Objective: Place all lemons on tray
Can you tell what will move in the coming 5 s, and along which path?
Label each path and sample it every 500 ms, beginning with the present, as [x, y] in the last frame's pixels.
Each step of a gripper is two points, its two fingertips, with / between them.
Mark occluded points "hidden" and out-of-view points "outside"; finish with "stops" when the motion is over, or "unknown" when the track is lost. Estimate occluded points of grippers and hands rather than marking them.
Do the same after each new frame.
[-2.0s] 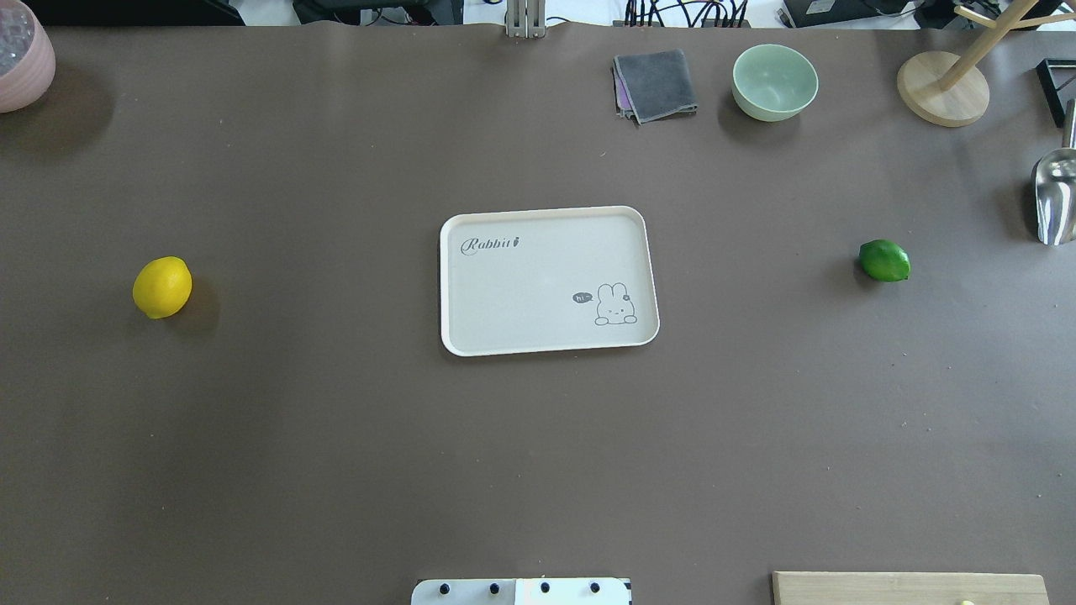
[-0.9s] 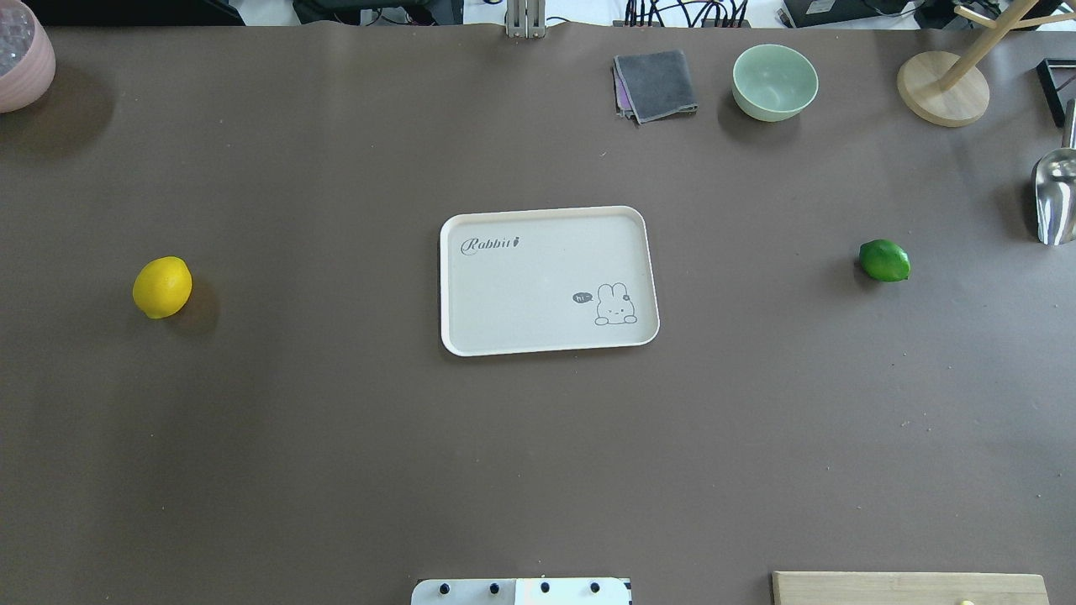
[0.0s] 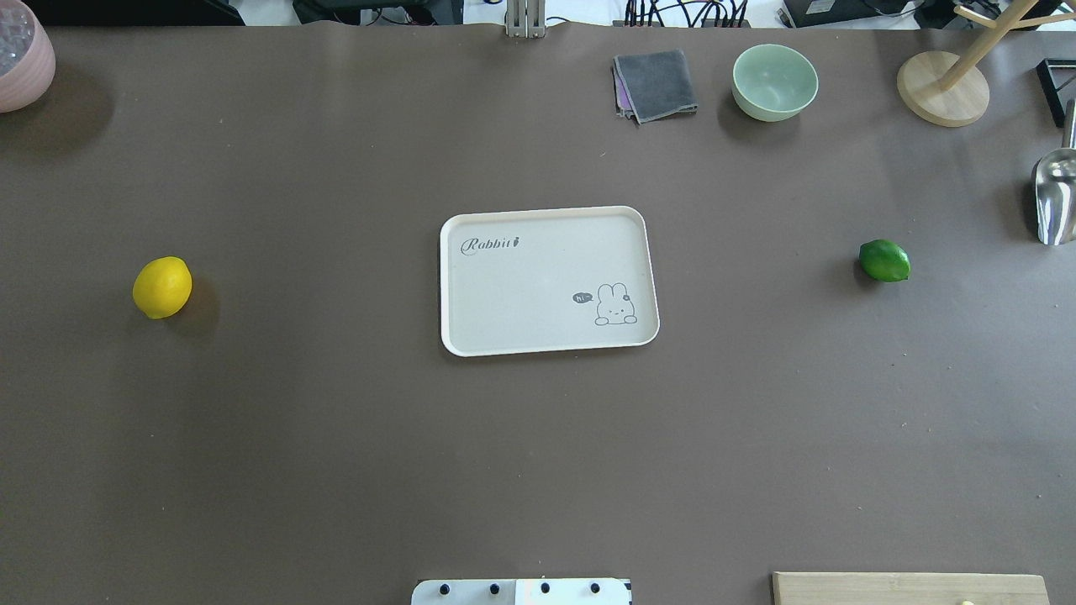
yellow lemon: [161, 287] [161, 287] [161, 287] [161, 287] [161, 287] [163, 288] [169, 289] [230, 269] [327, 263] [423, 288] [471, 297]
robot's left gripper: outside outside/[45, 190] [51, 211]/[112, 221] [94, 246]/[155, 258] [112, 270]/[169, 286] [129, 292]/[184, 310] [145, 300]/[188, 314] [204, 284]/[244, 288] [321, 280]/[363, 272] [414, 311]/[453, 298] [458, 318]/[498, 304]
robot's right gripper: outside [990, 255]/[1057, 250] [917, 258]/[980, 251] [879, 262]/[939, 258] [879, 264]/[939, 260] [880, 266]/[940, 262] [880, 265]/[940, 262] [880, 265]/[940, 261] [880, 265]/[940, 261] [872, 252]/[931, 248] [867, 246]/[924, 242]

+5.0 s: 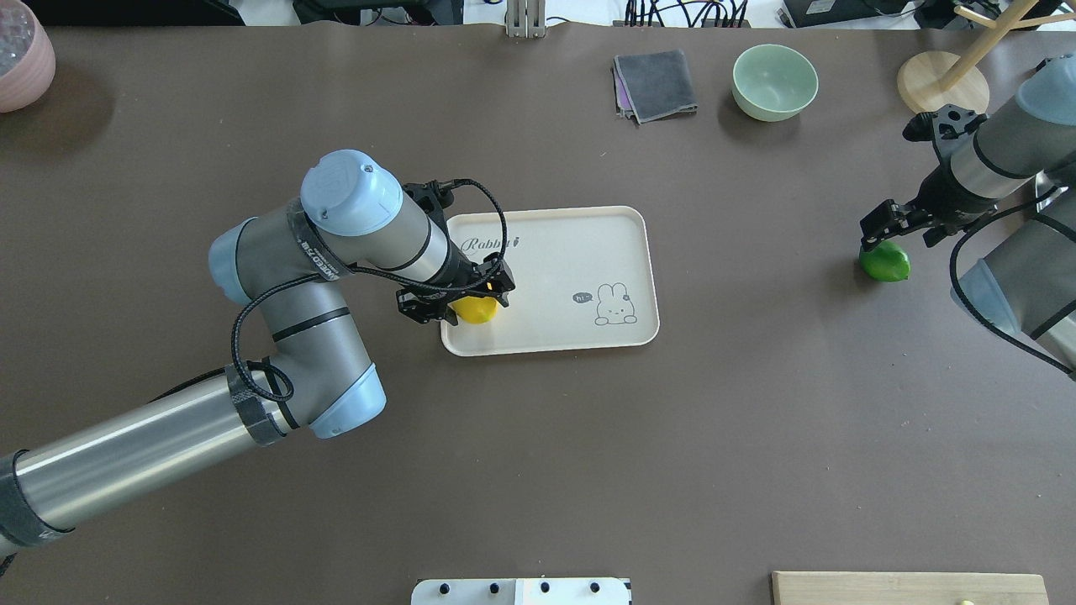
green lemon: [884, 261] [884, 261] [884, 261] [884, 261] [884, 261] [884, 262] [883, 264] [872, 259] [799, 243] [668, 264] [620, 290]
robot's left gripper: [458, 318]/[499, 304] [418, 293]/[474, 274] [268, 225]/[324, 214] [200, 227]/[255, 226] [194, 229]/[249, 230] stops
robot's right gripper: [866, 246]/[924, 242] [865, 244]/[922, 239] [864, 246]/[921, 240] [862, 252]/[912, 239] [855, 256]/[896, 239] [853, 264]/[892, 246] [858, 267]/[891, 252] [857, 261]/[887, 250] [776, 237]/[811, 234] [653, 255]/[689, 257] [605, 277]/[649, 282]

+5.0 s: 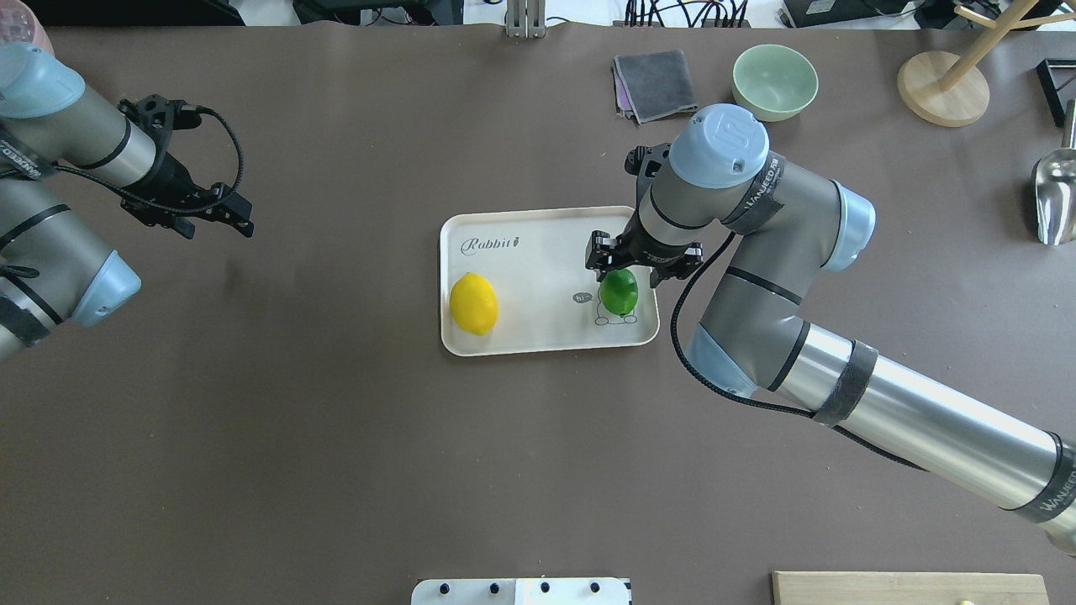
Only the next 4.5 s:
robot's left gripper: [193, 232]/[247, 231] [181, 222]/[235, 221] [77, 170]/[133, 172] outside outside outside outside outside stops
robot's right gripper: [605, 277]/[650, 282] [625, 252]/[685, 260] [738, 203]/[801, 203] [893, 174]/[960, 169] [1010, 209]/outside [1029, 223]/outside [1026, 222]/outside [1048, 218]/outside outside outside

